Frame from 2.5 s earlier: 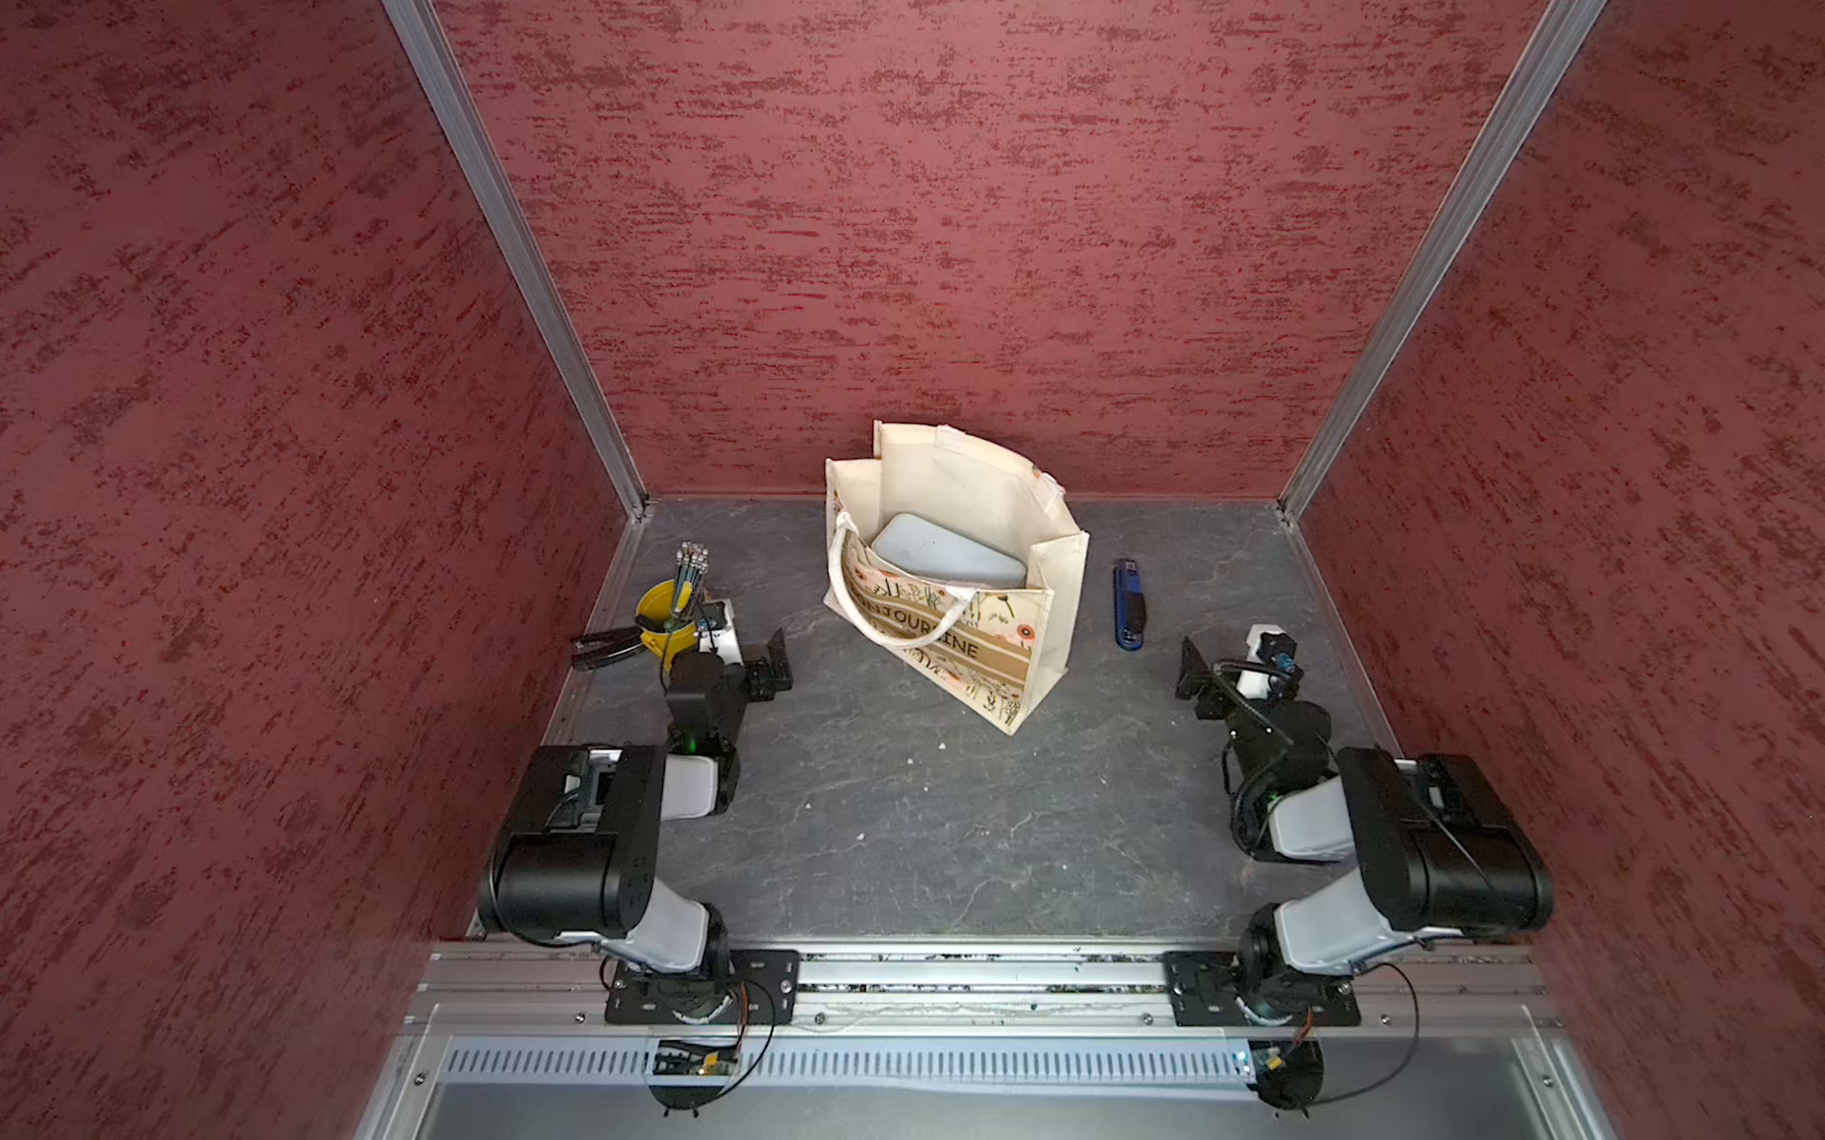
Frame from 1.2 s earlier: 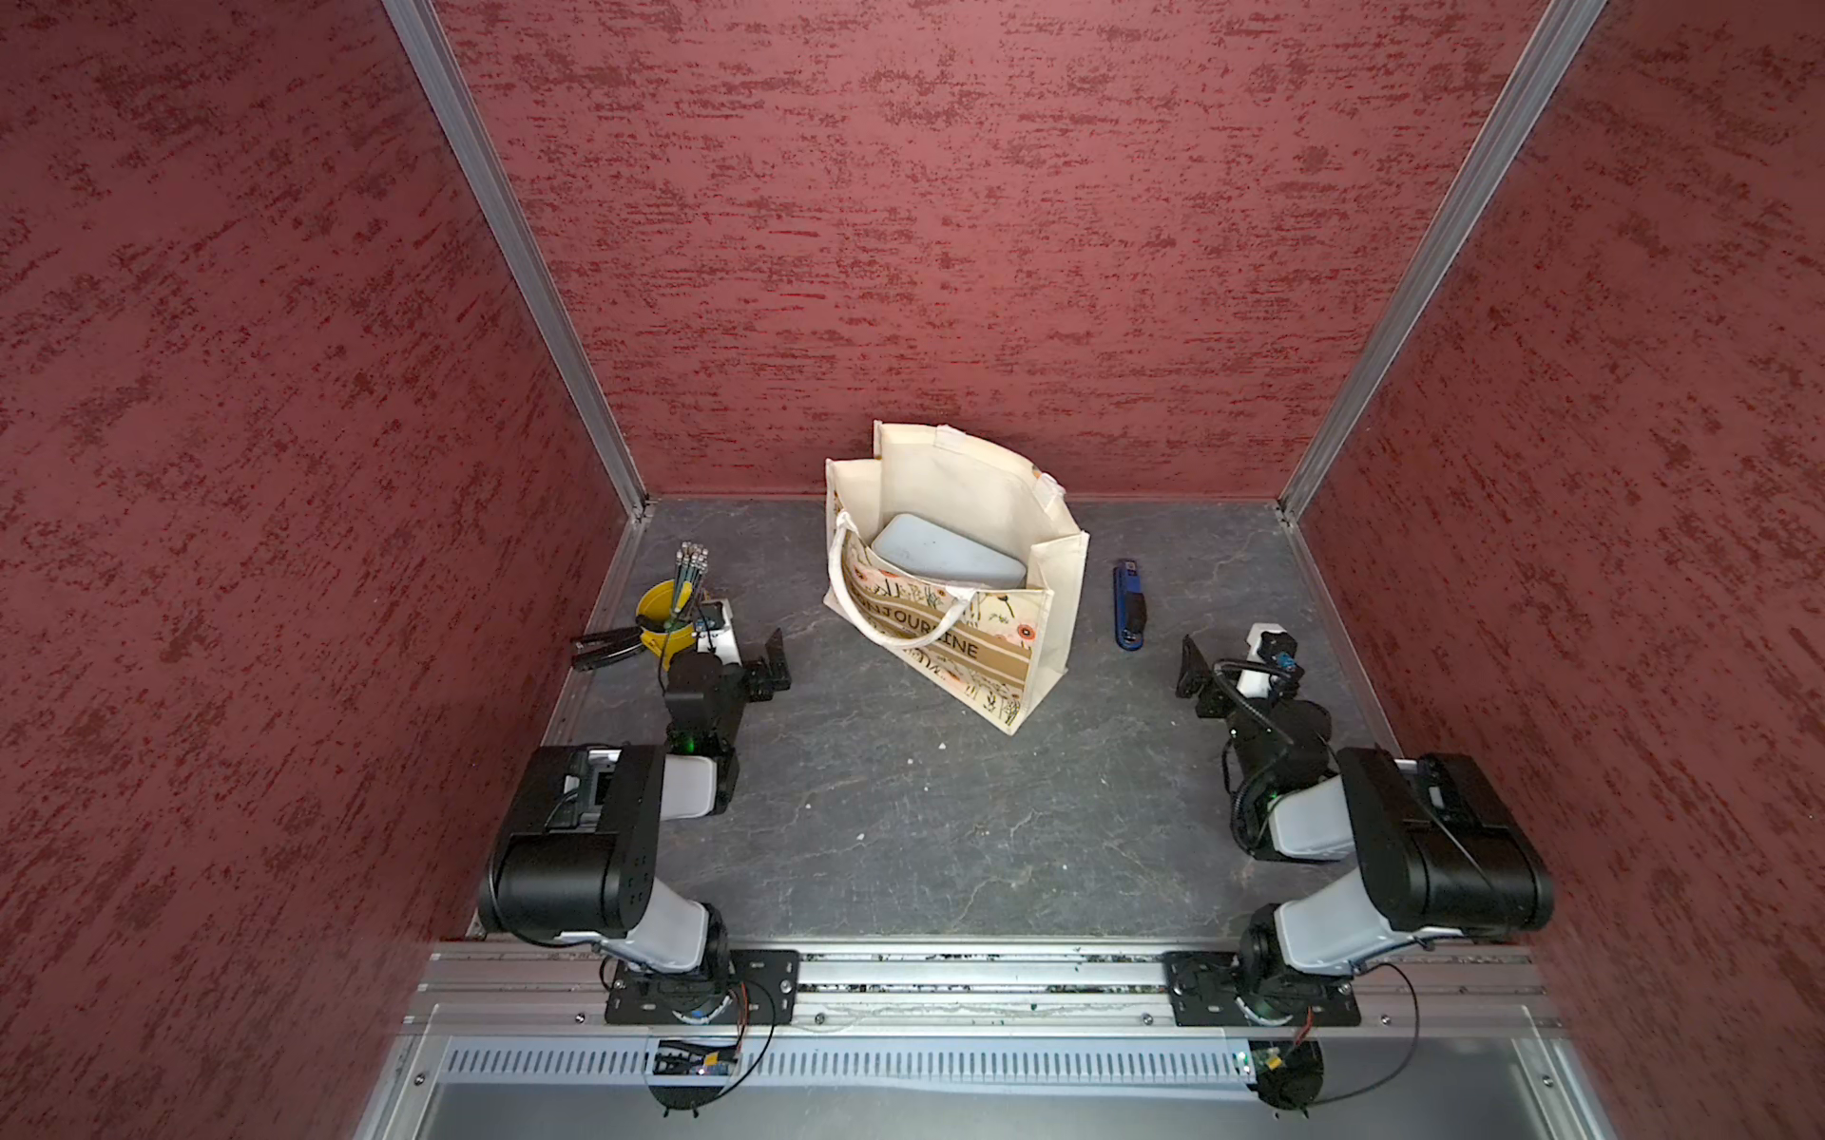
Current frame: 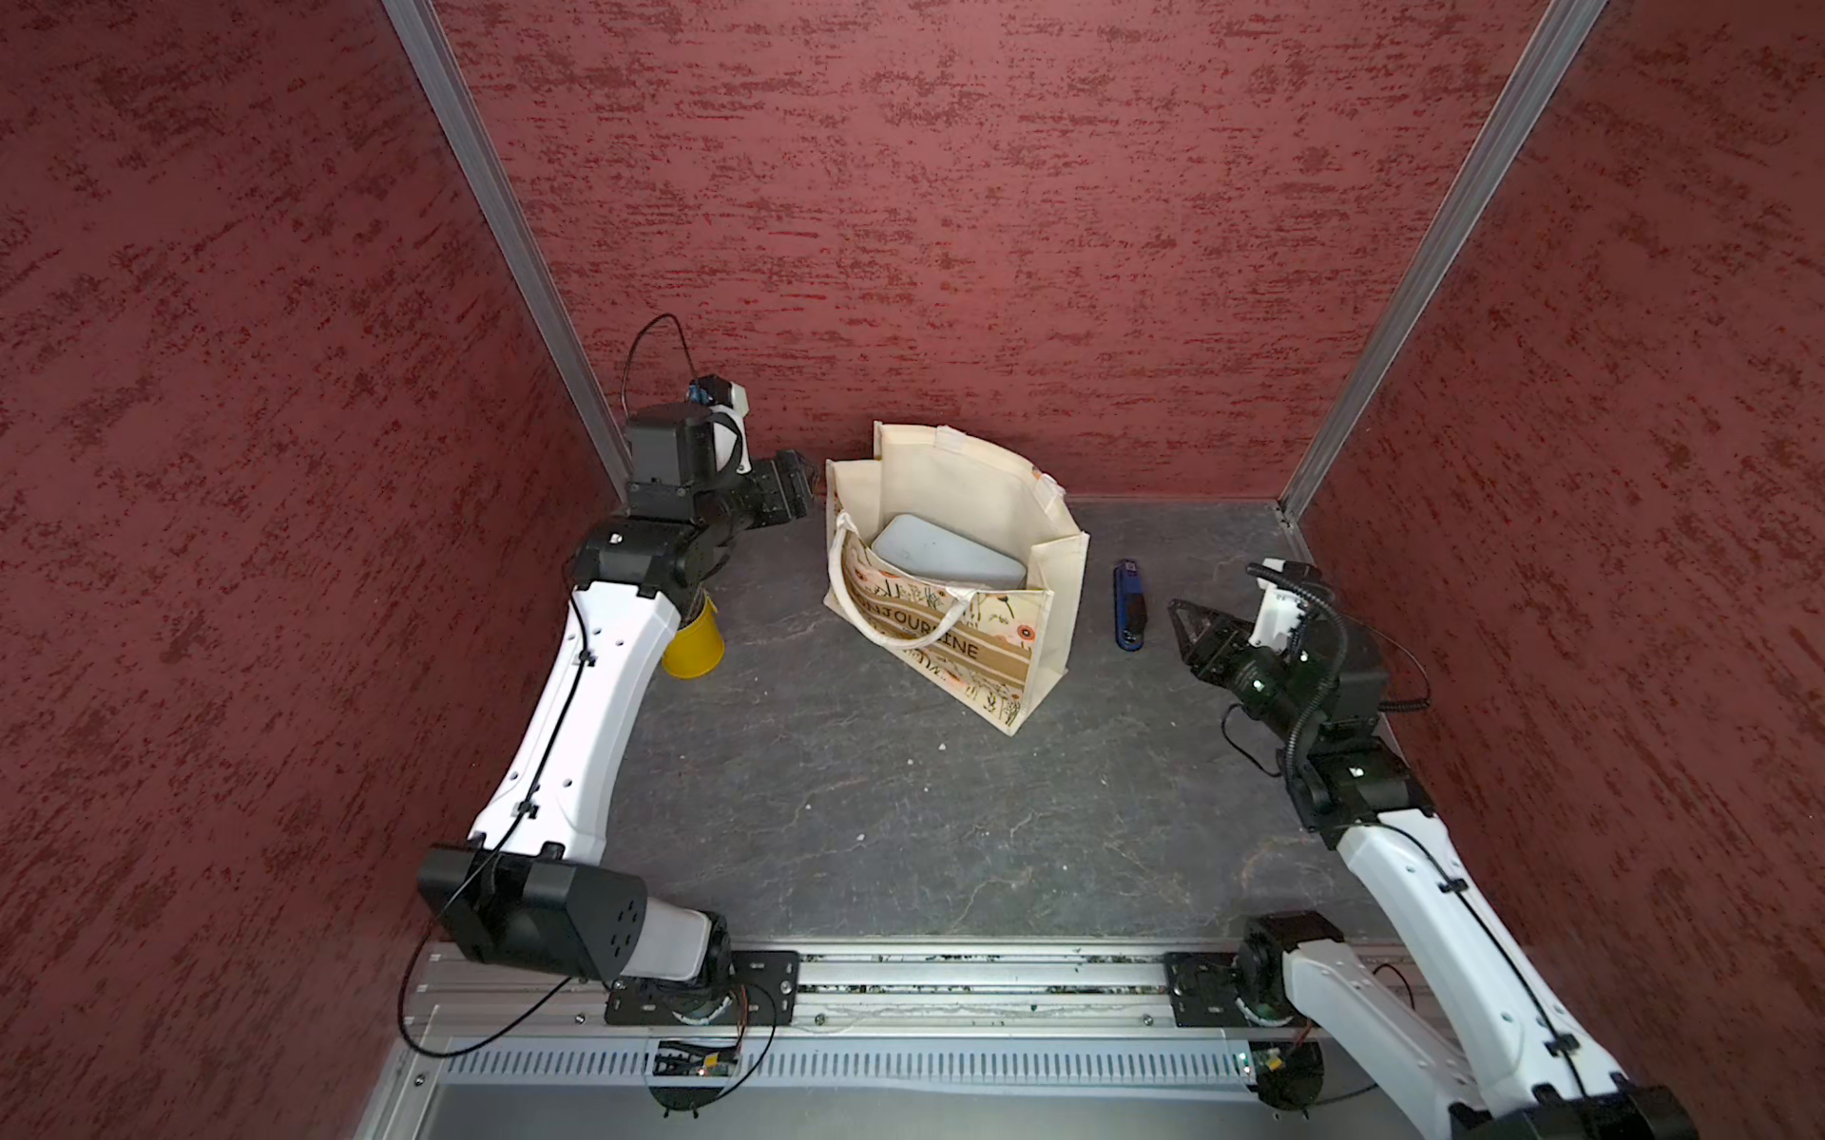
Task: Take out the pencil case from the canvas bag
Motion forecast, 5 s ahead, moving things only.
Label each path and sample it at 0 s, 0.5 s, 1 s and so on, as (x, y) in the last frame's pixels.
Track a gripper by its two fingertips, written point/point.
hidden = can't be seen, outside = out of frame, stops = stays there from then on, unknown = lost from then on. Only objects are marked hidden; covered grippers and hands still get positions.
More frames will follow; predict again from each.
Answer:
cream canvas bag: (955, 576) (955, 576) (953, 578) (943, 585) (939, 598) (930, 612) (924, 634) (924, 636) (922, 640) (914, 653) (917, 655)
light blue pencil case: (947, 556) (947, 556) (944, 556) (930, 579) (924, 593) (919, 609) (910, 644) (904, 658) stops
pink pencil case: hidden hidden (930, 587) (914, 608) (907, 624) (909, 638) hidden (930, 613) stops
left gripper: (804, 456)/(810, 504) (837, 451)/(843, 483) (840, 480)/(841, 499) (818, 547)/(818, 561) (810, 593)/(810, 608) (805, 609)/(805, 624) (863, 546)/(839, 590) (907, 549)/(862, 590) (914, 541)/(857, 581) (924, 552)/(860, 583) (911, 558)/(854, 596)
right gripper: (1172, 601)/(1183, 653) (1136, 587)/(1145, 634) (1090, 548)/(1101, 589) (1035, 514)/(1047, 551) (1012, 539)/(1026, 574) (1030, 574)/(1039, 613) (1032, 600)/(1052, 650) (1030, 604)/(1052, 658) (1029, 609)/(1055, 663) (1032, 612)/(1057, 669) (1028, 599)/(1049, 656)

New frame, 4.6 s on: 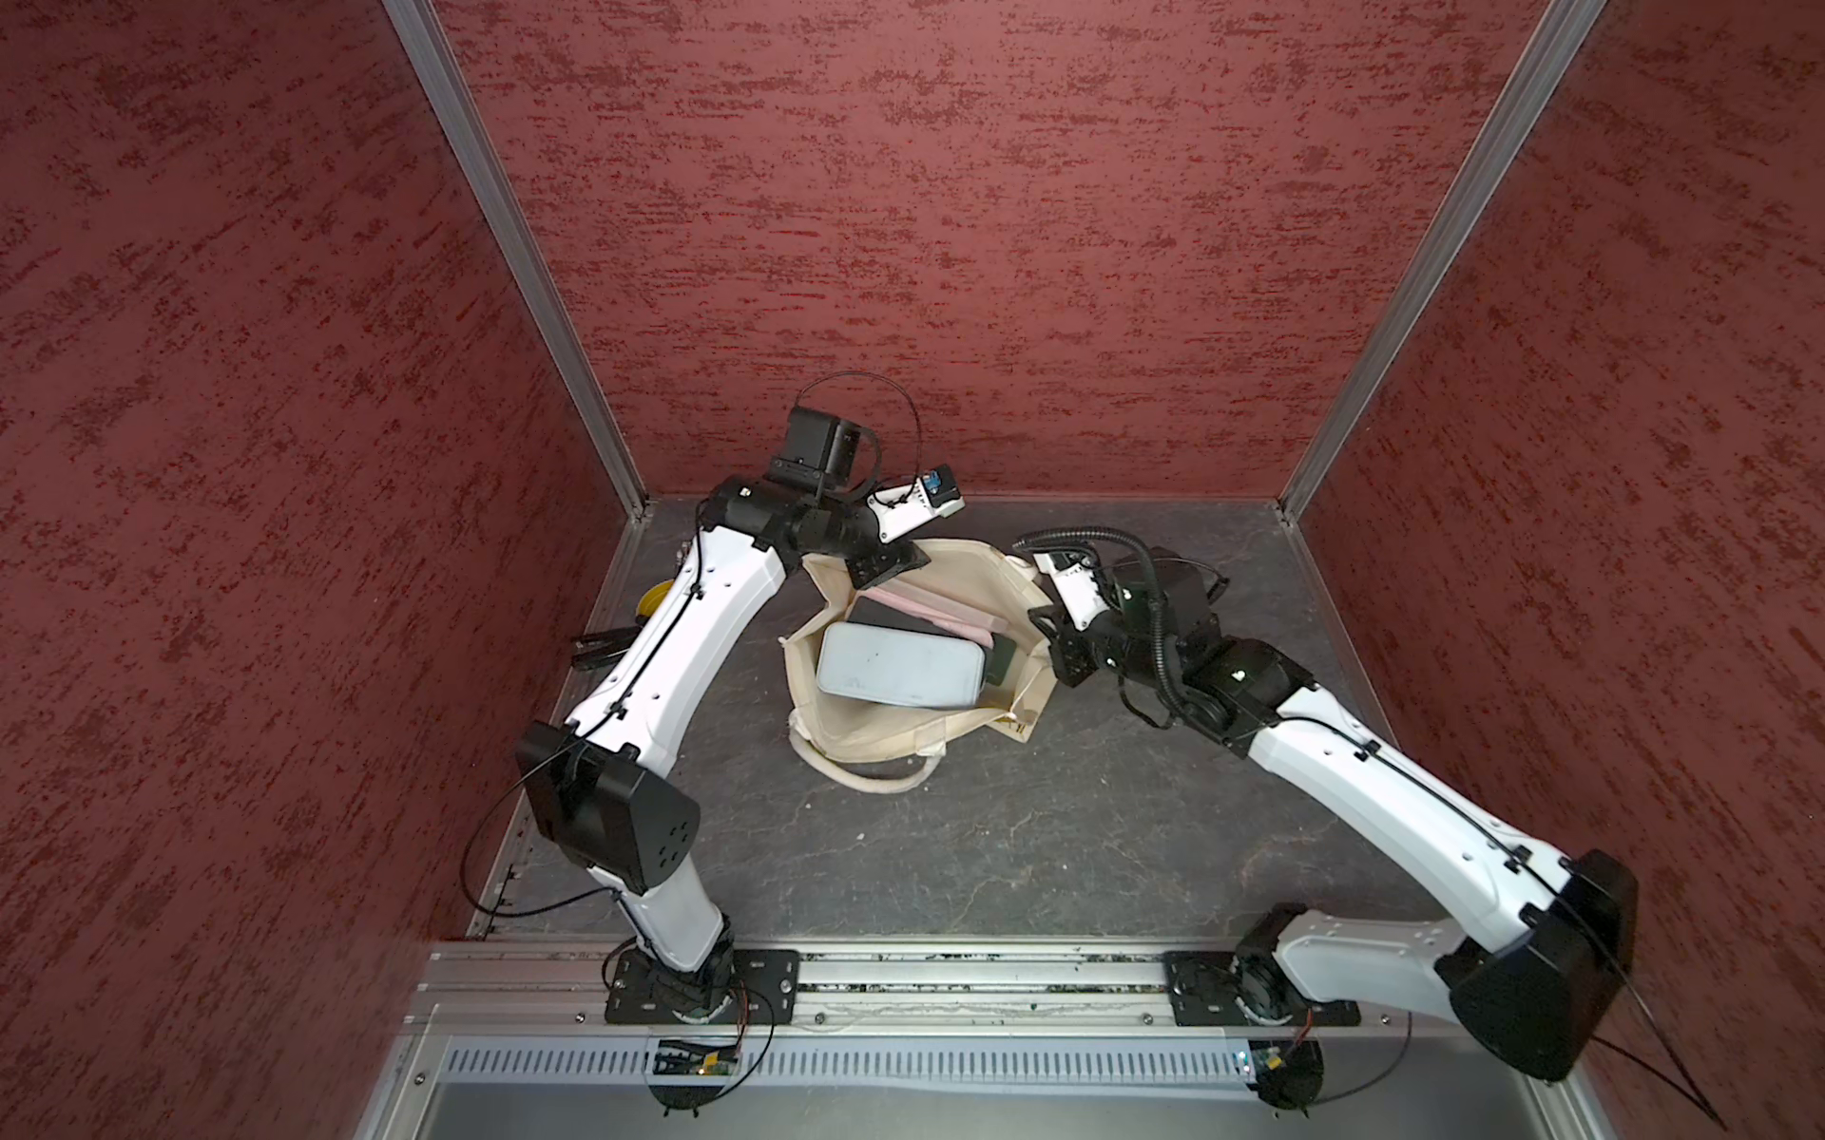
light blue pencil case: (901, 667) (901, 661) (890, 667) (893, 670) (893, 686) (893, 694) (896, 699) (900, 704) (903, 720) (901, 747) (901, 730)
black pencil case: (930, 647) (930, 641) (922, 647) (923, 649) (916, 659) (910, 664) hidden (907, 672) (904, 678) stops
left gripper: (927, 556)/(861, 584) (907, 559)/(853, 598) (882, 575)/(827, 614) (882, 575)/(838, 613) (875, 576)/(840, 622) (874, 552)/(848, 598) (871, 547)/(851, 586) stops
right gripper: (1032, 613)/(1058, 670) (1027, 596)/(1046, 653) (1009, 576)/(1035, 636) (1013, 577)/(1039, 635) (1000, 592)/(1035, 642) (889, 688)/(949, 730) (880, 720)/(927, 749) (894, 700)/(937, 728) (892, 718)/(934, 743) (890, 752)/(932, 775) (890, 738)/(935, 764)

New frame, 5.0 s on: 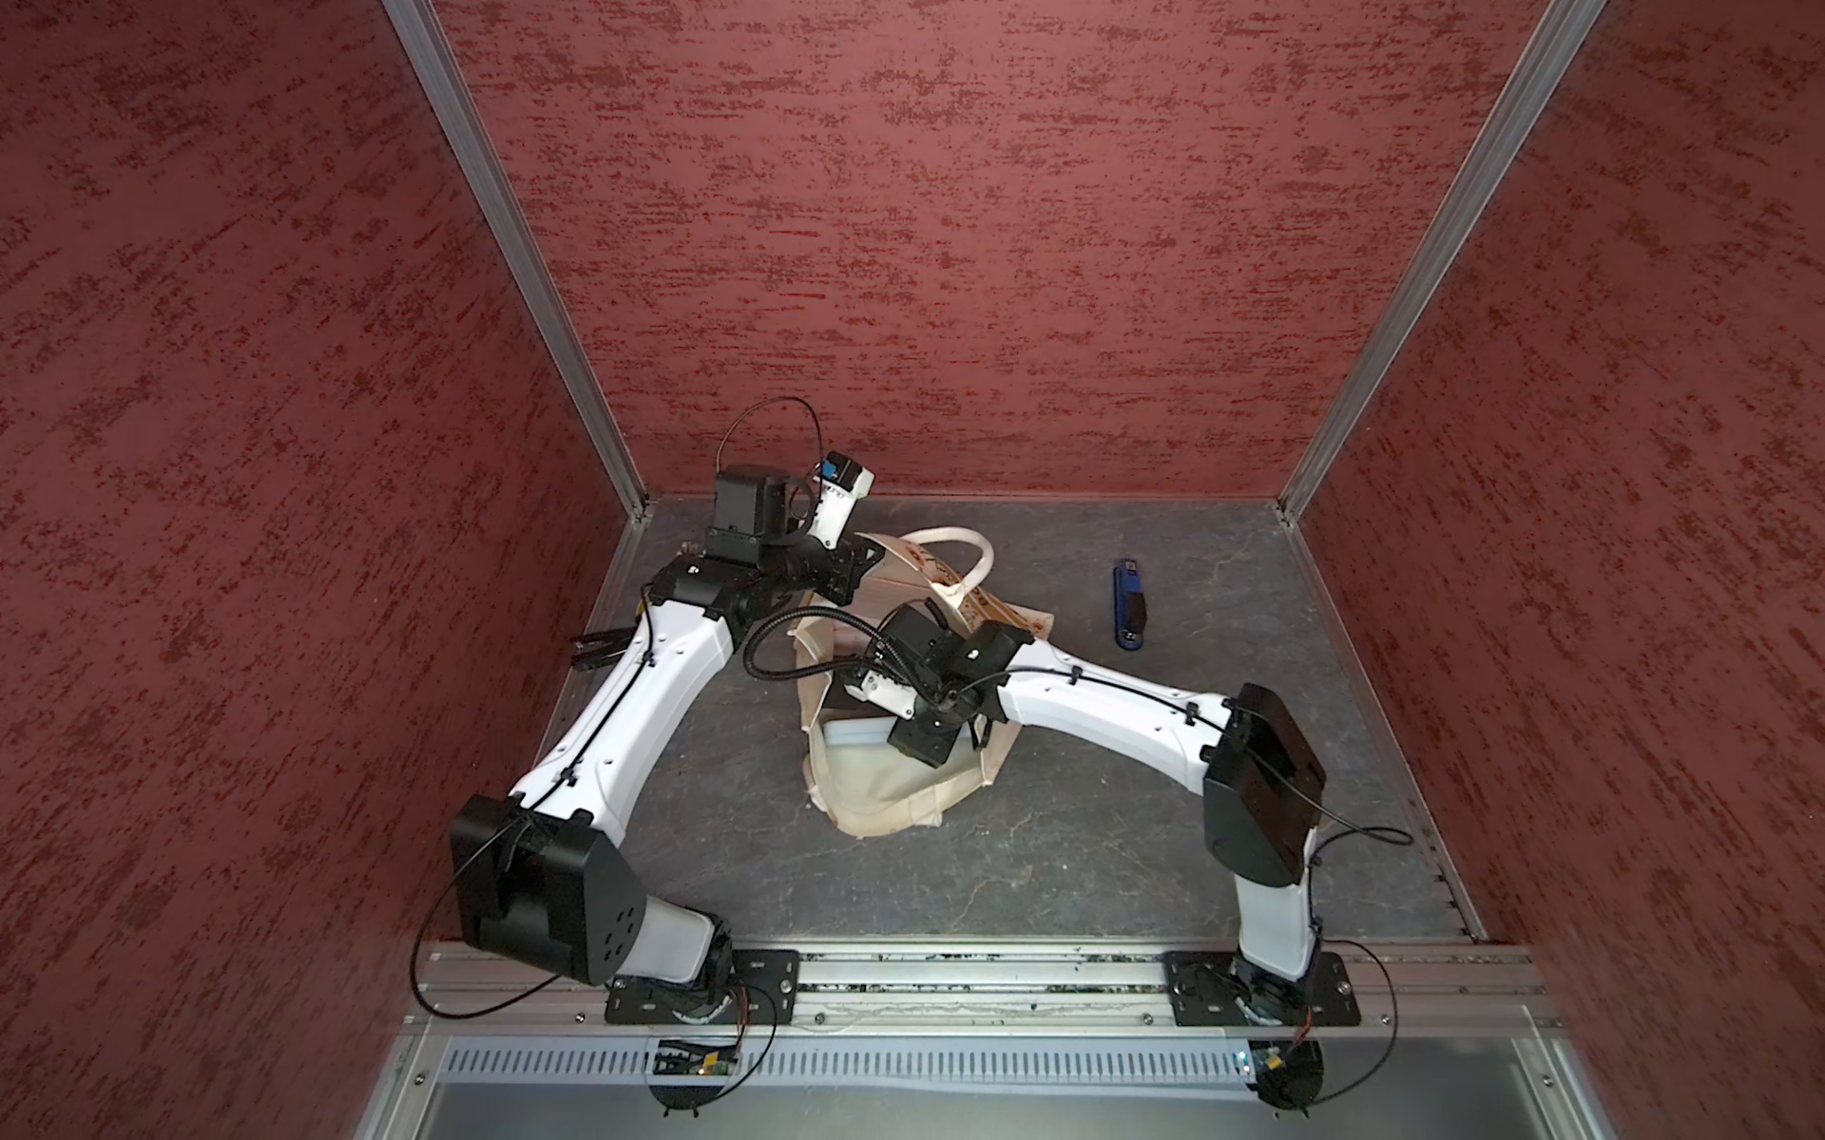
light blue pencil case: (901, 730) (894, 717) (889, 699) (891, 638) (915, 559) (1084, 479) (1097, 560) (1106, 640) (1088, 682) (1075, 702) (1068, 709)
left gripper: (881, 550)/(861, 579) (873, 549)/(856, 579) (868, 545)/(851, 578) (862, 541)/(845, 576) (858, 541)/(841, 576) (856, 539)/(838, 576) (845, 534)/(832, 571) stops
right gripper: (890, 738)/(935, 764) (890, 733)/(936, 759) (892, 713)/(941, 745) (904, 655)/(954, 703) (927, 581)/(972, 644) (1078, 496)/(1098, 570) (1090, 568)/(1112, 620) (1099, 639)/(1122, 673) (1083, 678)/(1111, 708) (1070, 695)/(1102, 725) (1066, 698)/(1101, 730)

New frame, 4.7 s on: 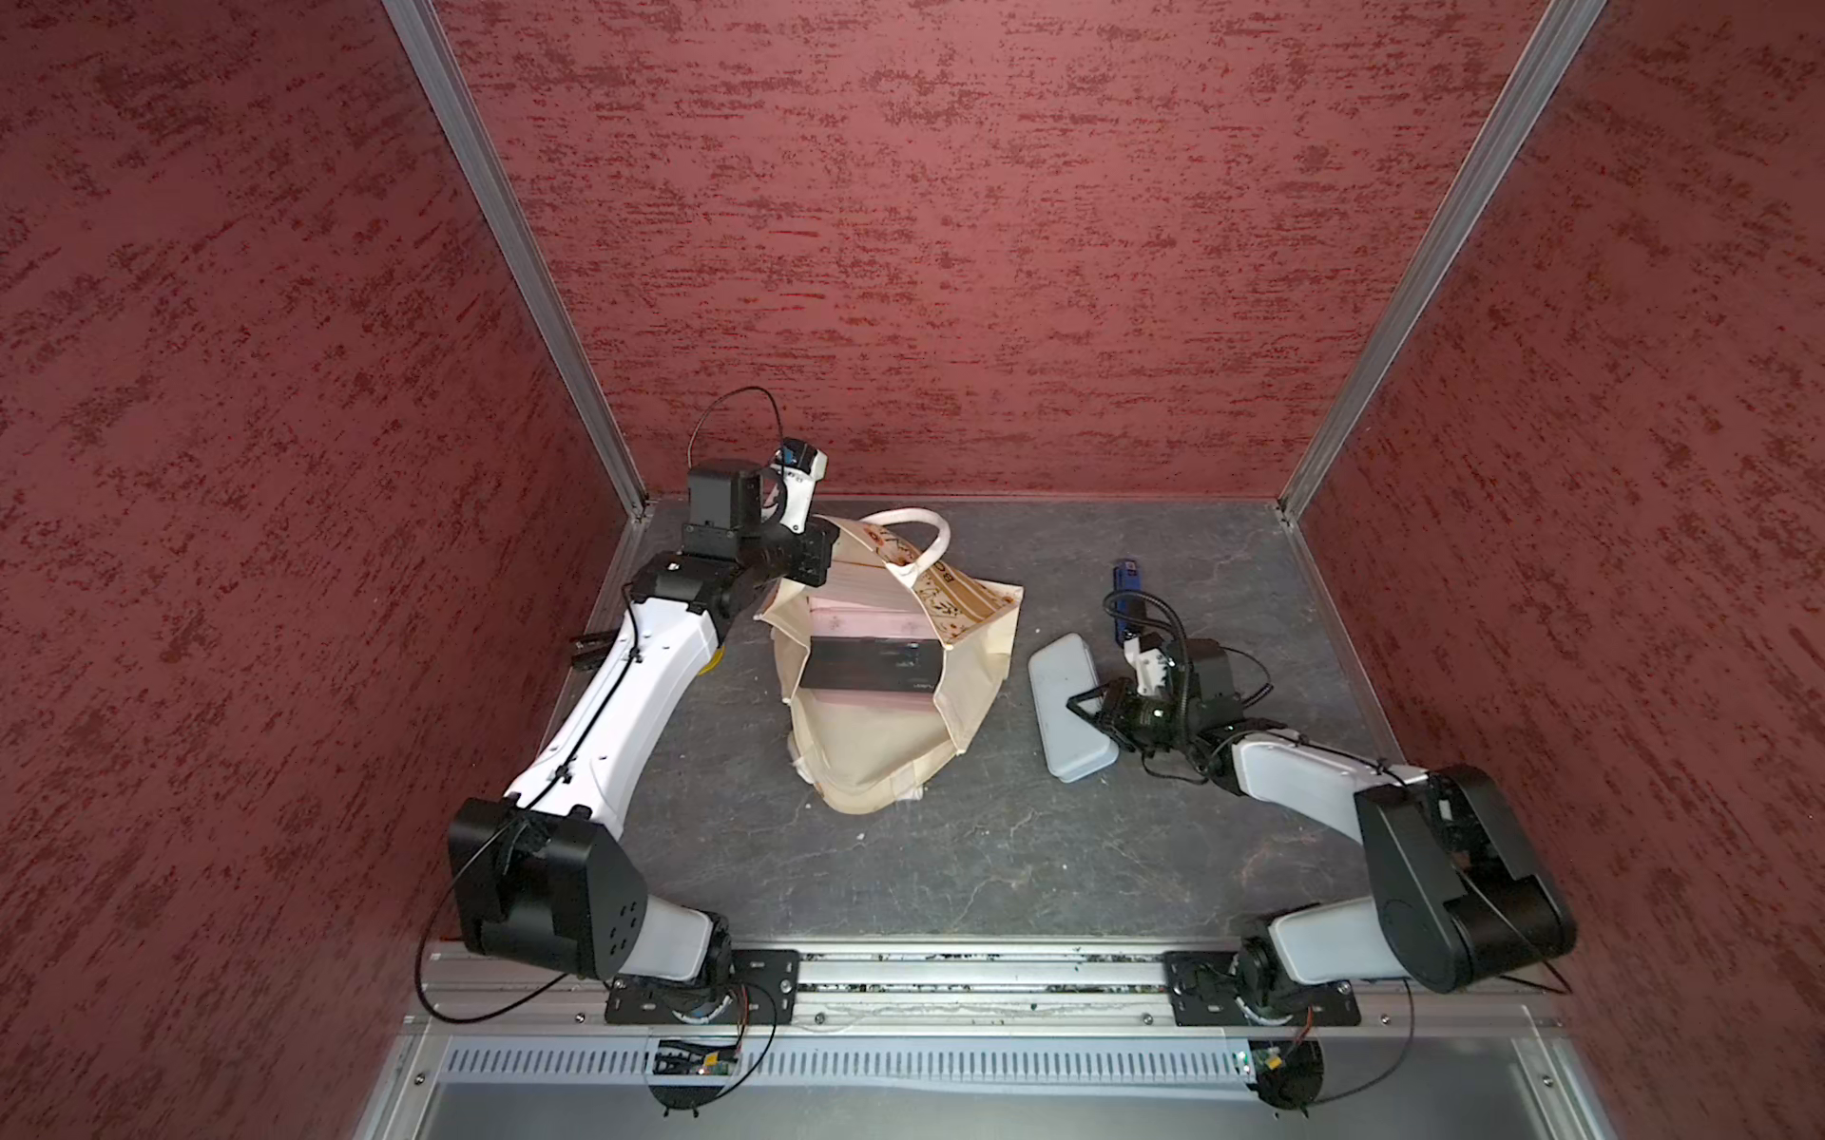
right gripper: (1067, 701)/(1101, 732) (1066, 696)/(1101, 729) (1065, 692)/(1101, 725) (1064, 687)/(1101, 721) (1067, 681)/(1101, 718) (1072, 678)/(1106, 715) (1060, 632)/(1087, 673) (994, 634)/(1026, 680) (881, 678)/(930, 732) (862, 691)/(906, 736) (857, 693)/(893, 728)

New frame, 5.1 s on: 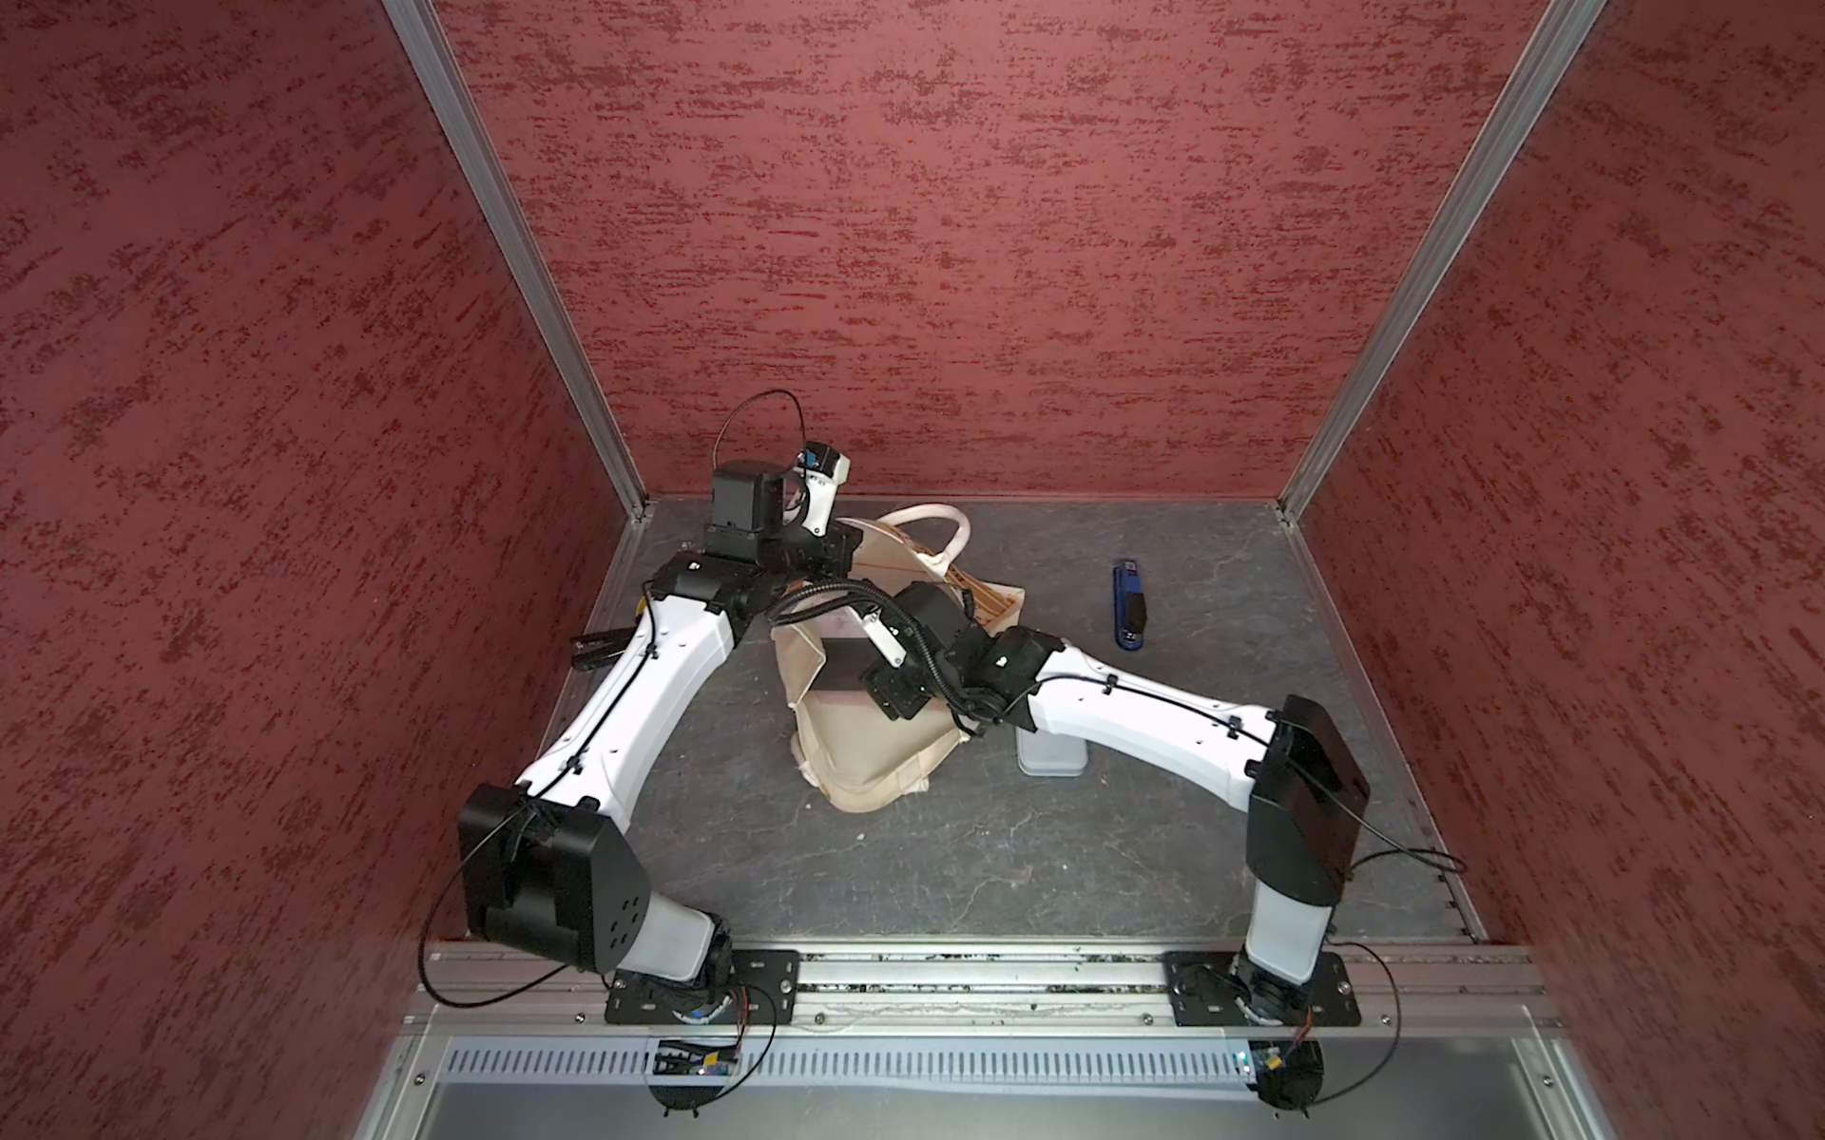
black pencil case: (881, 664) (890, 664) (894, 662) (895, 659) (886, 658) (875, 657) (861, 655) (849, 679) (847, 685) stops

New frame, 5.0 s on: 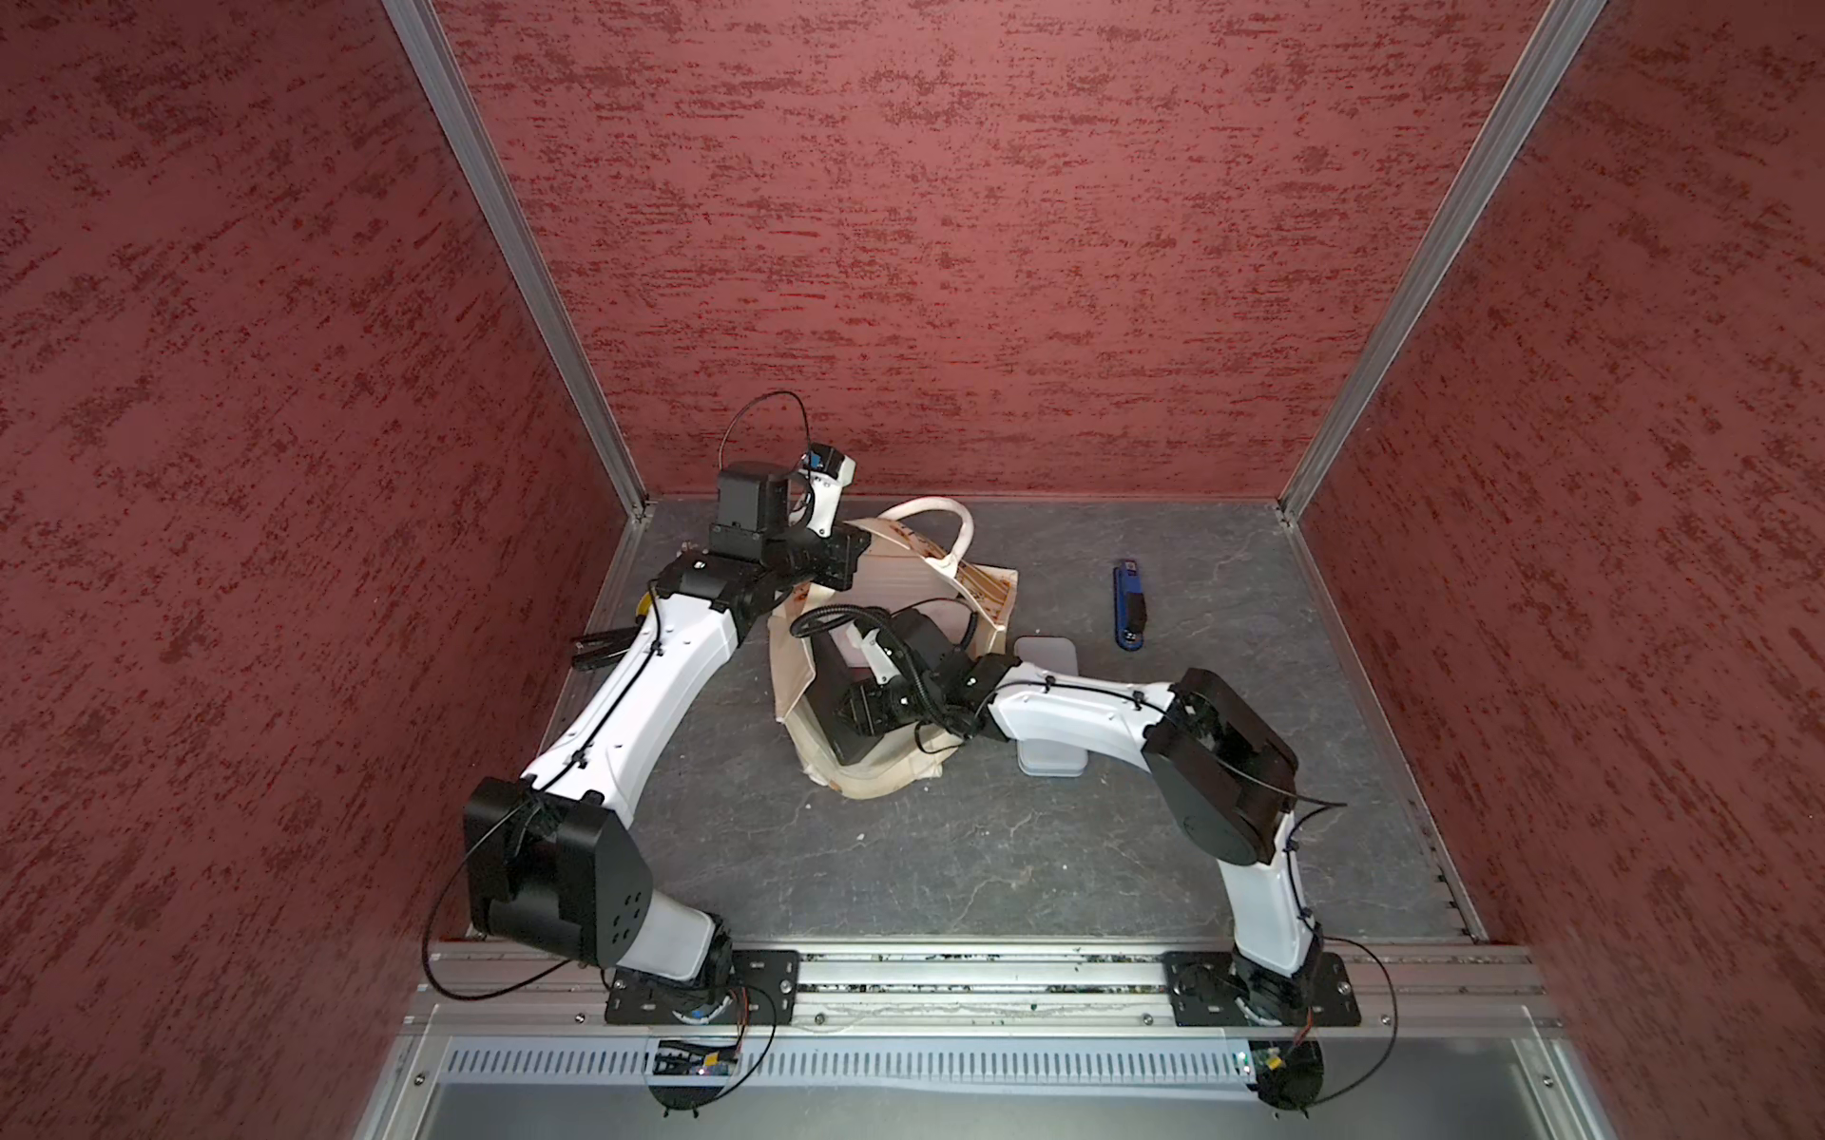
black pencil case: (844, 698) (844, 698) (844, 698) (848, 691) (853, 684) (867, 670) (873, 673) (882, 669) (895, 667) (912, 646) (941, 614)
right gripper: (850, 701)/(870, 735) (850, 701)/(870, 735) (853, 701)/(873, 735) (860, 697)/(878, 731) (867, 693)/(884, 727) (884, 693)/(907, 730) (890, 704)/(921, 741) (899, 704)/(933, 743) (910, 706)/(946, 748) (924, 689)/(963, 734) (950, 661)/(983, 709)

